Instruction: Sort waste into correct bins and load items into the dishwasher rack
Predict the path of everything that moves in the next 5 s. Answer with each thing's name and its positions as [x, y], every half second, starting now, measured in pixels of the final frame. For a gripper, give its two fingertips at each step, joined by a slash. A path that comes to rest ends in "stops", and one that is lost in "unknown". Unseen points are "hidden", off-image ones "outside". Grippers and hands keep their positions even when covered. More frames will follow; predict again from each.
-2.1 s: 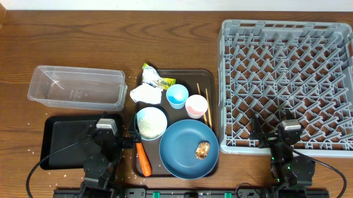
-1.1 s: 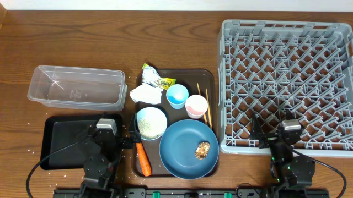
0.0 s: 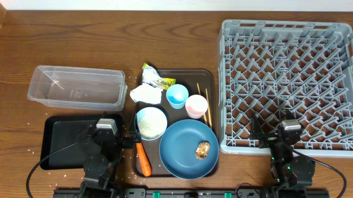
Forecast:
robot's left gripper: [108, 113]/[135, 114] [108, 113]/[135, 114] [108, 113]/[135, 114] [108, 113]/[135, 114] [108, 112]/[135, 114] [111, 112]/[139, 115] [111, 112]/[139, 115] [114, 111]/[141, 116] [116, 111]/[143, 115] [114, 95]/[142, 99] [108, 98]/[139, 101]
robot's right gripper: [255, 114]/[285, 111] [255, 114]/[285, 111] [255, 114]/[285, 111] [255, 114]/[285, 111] [255, 114]/[285, 111] [254, 114]/[284, 111] [254, 114]/[284, 111] [252, 114]/[282, 108] [247, 116]/[277, 107] [248, 106]/[276, 98] [247, 89]/[274, 83]

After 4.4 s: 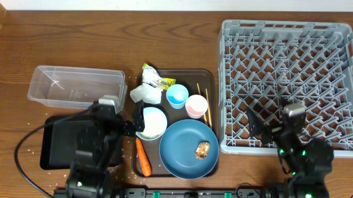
robot's left gripper: [114, 97]/[142, 101] [109, 97]/[139, 100] [123, 97]/[151, 105] [127, 97]/[154, 100] [127, 84]/[155, 86] [140, 80]/[166, 83] [158, 89]/[174, 91] [165, 93]/[175, 94] [166, 91]/[171, 91] [168, 91]/[171, 91] [170, 92]/[171, 92]
robot's right gripper: [248, 108]/[278, 99] [247, 91]/[275, 86] [239, 92]/[264, 82] [247, 92]/[272, 94] [241, 89]/[268, 89] [241, 86]/[268, 86] [239, 89]/[266, 91] stops

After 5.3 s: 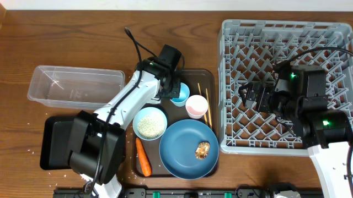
light blue cup: [179, 94] [173, 86] [168, 78] [168, 74] [176, 74] [181, 75] [186, 72] [190, 71] stops
robot's left gripper: [170, 92]/[170, 92] [167, 87]/[168, 87] [157, 77]/[157, 77] [157, 74]/[158, 74] [162, 74]/[163, 74] [168, 75]/[168, 75] [172, 69]/[172, 69] [177, 70]/[177, 70] [178, 74]/[178, 73] stops
robot's right gripper: [240, 88]/[267, 92] [240, 88]/[267, 92] [240, 88]/[267, 92] [237, 88]/[263, 92] [230, 88]/[254, 89] [210, 90]/[228, 84] [204, 98]/[219, 83] [203, 101]/[215, 78] [202, 93]/[215, 69] [184, 89]/[194, 67] [185, 87]/[191, 71]

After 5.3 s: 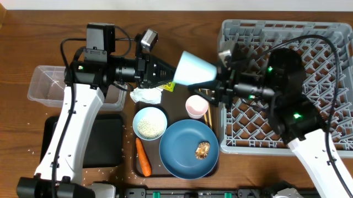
light blue cup: [195, 70] [250, 74] [327, 103] [324, 109] [322, 115] [318, 118] stops
pink cup: [197, 107] [197, 107] [197, 107] [197, 107] [197, 107] [198, 107] [199, 108] [201, 109] [202, 110] [202, 111] [202, 113]
robot's left gripper: [179, 75]/[179, 73] [179, 76]/[179, 72] [179, 76]/[179, 72] [179, 76]/[179, 72] [179, 76]/[179, 72] [179, 75]/[179, 72] [179, 86]/[195, 88] [175, 96]/[190, 99] [177, 101]/[189, 105] [184, 99]/[197, 103] [194, 112]/[195, 113]
robot's right gripper: [191, 85]/[198, 71] [244, 85]/[258, 82] [317, 107]/[332, 120] [340, 118]/[350, 135] [325, 112]/[333, 127] [314, 103]/[326, 129] [307, 85]/[327, 104] [305, 88]/[325, 108] [305, 90]/[326, 110] stops

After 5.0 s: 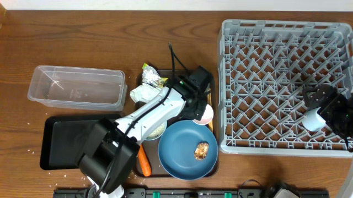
pink cup: [202, 113] [181, 86] [181, 80] [182, 83] [182, 85] [185, 83] [218, 76] [295, 83] [351, 98] hidden [349, 119]
robot's left gripper: [194, 112]/[195, 113] [173, 86]/[173, 86] [173, 79]/[173, 79] [174, 81]/[174, 81] [174, 84]/[174, 84] [174, 83]/[174, 84] [174, 79]/[174, 84] stops
robot's right gripper: [305, 91]/[327, 111] [293, 89]/[314, 101] [243, 85]/[258, 74] [199, 102]/[207, 75] [181, 100]/[184, 75] [182, 99]/[183, 82] [215, 84]/[223, 73] [302, 87]/[318, 92] outside outside [352, 107]/outside

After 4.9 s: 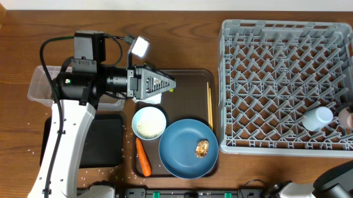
yellow and silver wrapper: [157, 78] [157, 78] [157, 78] [157, 78] [157, 78] [157, 78] [155, 79] [142, 80] [101, 87] stops
robot's left gripper: [174, 80]/[174, 84] [174, 80]/[174, 85] [173, 83]/[176, 86] [138, 88]/[154, 87] [136, 72]/[153, 70] [141, 69]/[158, 66] [153, 68]/[154, 68] [145, 64]/[146, 64] [90, 71]/[91, 70] [96, 73]/[110, 63] [140, 81]/[158, 82]
robot's right gripper: outside outside outside [317, 77]/[334, 92] [284, 80]/[305, 89] [281, 86]/[301, 95] stops

